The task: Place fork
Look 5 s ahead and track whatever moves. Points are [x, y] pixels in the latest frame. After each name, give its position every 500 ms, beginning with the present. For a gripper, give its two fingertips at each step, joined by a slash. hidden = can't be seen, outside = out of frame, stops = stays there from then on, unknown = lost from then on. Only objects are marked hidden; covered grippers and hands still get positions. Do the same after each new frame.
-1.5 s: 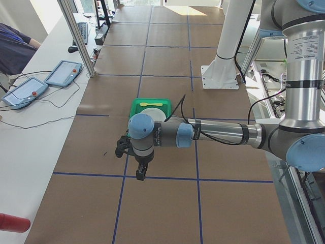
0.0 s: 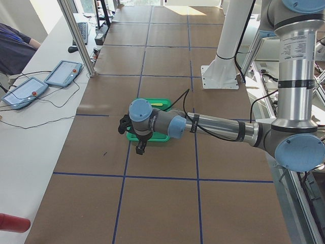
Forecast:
pale green plastic fork: hidden [151, 124] [151, 124] [151, 124] [151, 124] [151, 124] [150, 126] [148, 128] [147, 131] [148, 133] [148, 135]
black robot gripper: [139, 155]/[140, 152] [142, 132]/[143, 130] [146, 129]/[147, 126] [150, 128]/[150, 126] [152, 127]/[152, 125] [152, 126]/[153, 124] [151, 129]/[151, 127] [150, 131]/[150, 129] [148, 134]/[149, 132] [147, 136]/[147, 133] [145, 138]/[146, 135]

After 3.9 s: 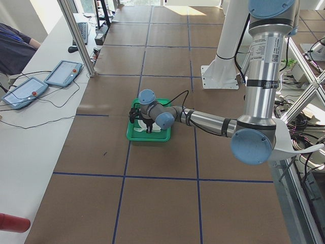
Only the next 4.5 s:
black robot gripper: [149, 133]/[149, 131] [147, 135]/[148, 133] [145, 137]/[146, 135] [143, 140]/[143, 138] [134, 165]/[135, 163] [132, 179]/[133, 176] [134, 183]/[135, 180] [136, 187]/[137, 184] stops

